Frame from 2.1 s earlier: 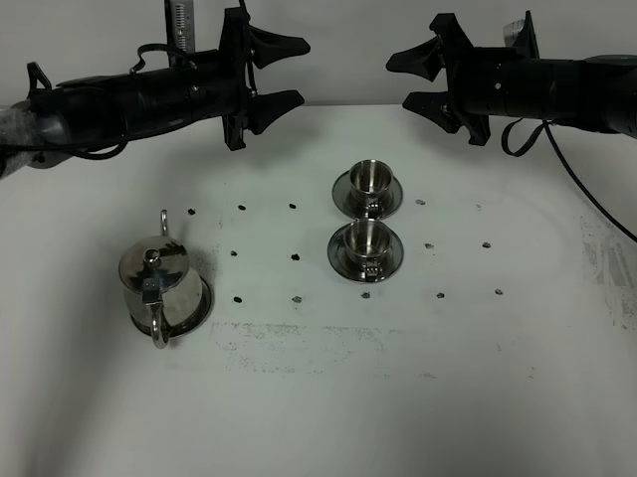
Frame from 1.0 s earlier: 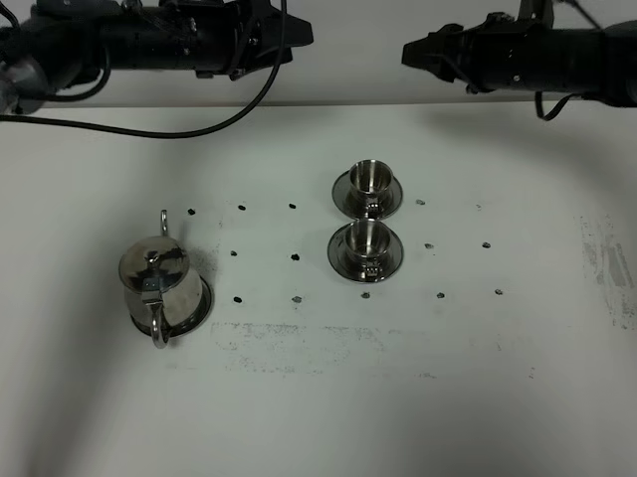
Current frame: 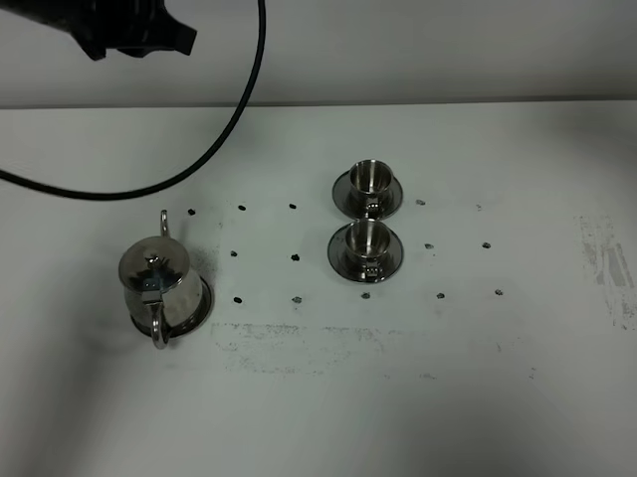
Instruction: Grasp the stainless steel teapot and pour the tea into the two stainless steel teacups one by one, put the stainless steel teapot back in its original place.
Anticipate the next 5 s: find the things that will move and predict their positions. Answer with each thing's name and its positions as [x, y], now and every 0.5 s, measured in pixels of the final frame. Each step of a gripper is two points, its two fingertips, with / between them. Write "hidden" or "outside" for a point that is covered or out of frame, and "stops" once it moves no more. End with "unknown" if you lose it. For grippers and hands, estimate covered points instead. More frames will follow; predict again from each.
left gripper: [194, 41]/[164, 42] [183, 84]/[162, 62] [172, 127]/[160, 82] [166, 158]/[161, 102] [167, 174]/[164, 121] [168, 184]/[166, 133] [167, 188]/[166, 137] [178, 197]/[178, 149] [194, 210]/[196, 164] [209, 255]/[207, 209] [225, 316]/[215, 269]

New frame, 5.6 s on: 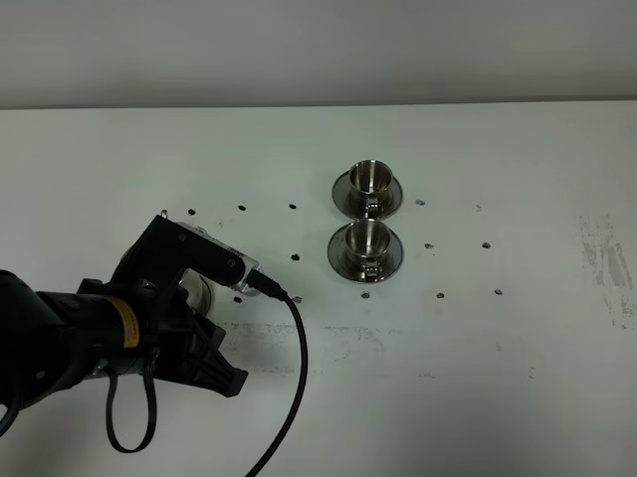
left gripper: [242, 384]/[223, 336] [223, 377]/[202, 332] [203, 370]/[182, 327] [194, 364]/[170, 323] [222, 361]/[192, 320] [219, 368]/[191, 330] [191, 371]/[161, 334] [166, 370]/[135, 330] [135, 369]/[102, 324] [113, 322]/[88, 277] [121, 312]/[107, 277]

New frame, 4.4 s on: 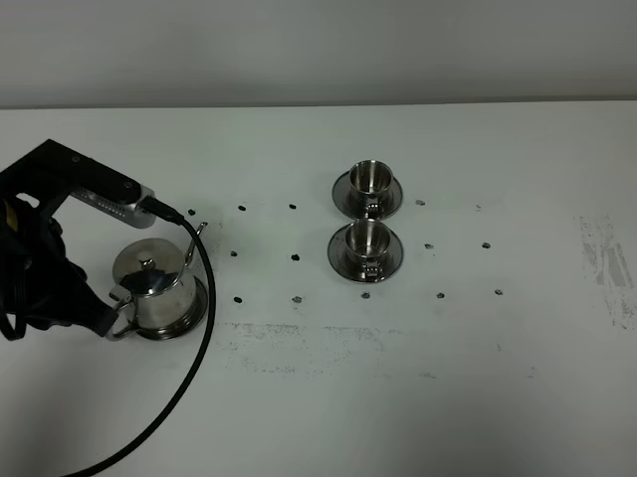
stainless steel teapot: [155, 285] [155, 285] [155, 285] [155, 285] [155, 285] [156, 282] [160, 283] [160, 283] [160, 281] [178, 255] [213, 208]
left gripper: [111, 324]/[85, 277] [120, 314]/[103, 277] [135, 310]/[123, 277] [156, 309]/[144, 276] [161, 301]/[148, 272] [166, 301]/[152, 270] [174, 301]/[158, 270] [177, 303]/[159, 270] [176, 304]/[156, 269] [189, 281]/[171, 245] [216, 235]/[204, 199]

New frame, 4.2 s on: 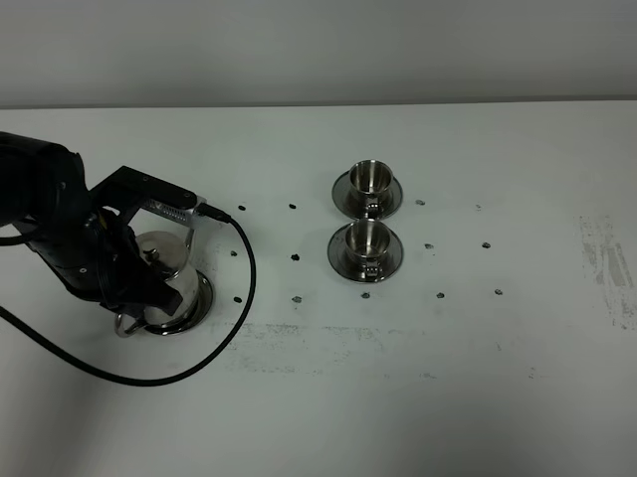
stainless steel teapot: [159, 279] [195, 232] [231, 185] [266, 138] [273, 135] [278, 133] [283, 130] [292, 136] [299, 129] [301, 124] [302, 121]
left gripper: [175, 305]/[154, 268] [202, 259]/[187, 223] [229, 212]/[219, 177] [256, 166]/[252, 131] [242, 167]/[251, 132] [228, 171]/[249, 135] [220, 166]/[250, 130] [227, 173]/[260, 136] [236, 167]/[269, 131] [237, 163]/[272, 126] [237, 160]/[272, 123]

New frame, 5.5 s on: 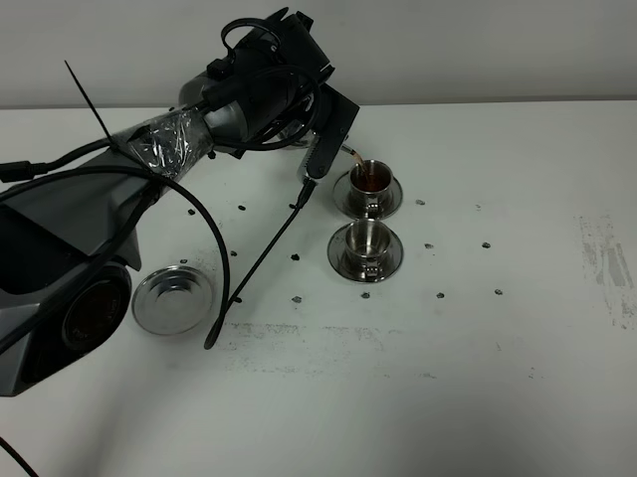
stainless steel teapot: [301, 118] [302, 119] [306, 120] [307, 120] [294, 124] [287, 110] [294, 93] [283, 123] [279, 151] [279, 160] [281, 154]
left gripper: [235, 158]/[271, 121] [237, 159]/[272, 122] [241, 160]/[276, 123] [242, 160]/[277, 123] [235, 166]/[265, 128] [238, 161]/[260, 117] [276, 147]/[276, 99] [287, 162]/[275, 119] [295, 180]/[275, 141] [293, 189]/[275, 150] [274, 192]/[269, 150]

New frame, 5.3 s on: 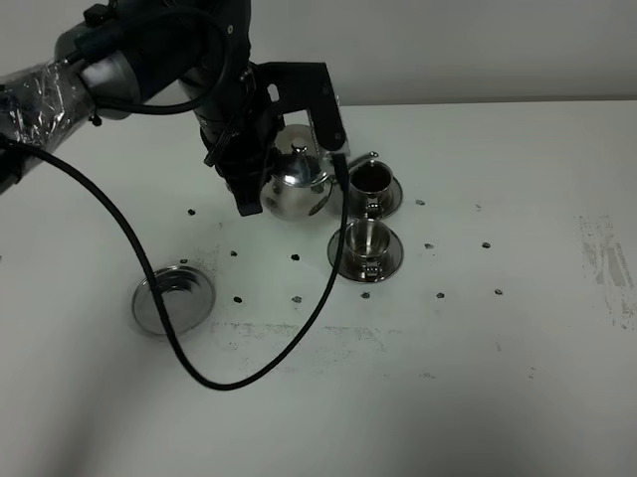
stainless steel teapot: [297, 173] [281, 188] [279, 191] [285, 182] [288, 174] [293, 172] [302, 170] [306, 168] [308, 166] [314, 167] [317, 166]
left gripper: [251, 214]/[269, 169] [213, 216]/[249, 180] [206, 213]/[247, 181] [214, 207]/[254, 175] [218, 202]/[258, 169] [223, 200]/[263, 167] [231, 197]/[272, 166] [235, 196]/[276, 164] [239, 196]/[279, 164] [247, 201]/[285, 166] [251, 203]/[289, 167]

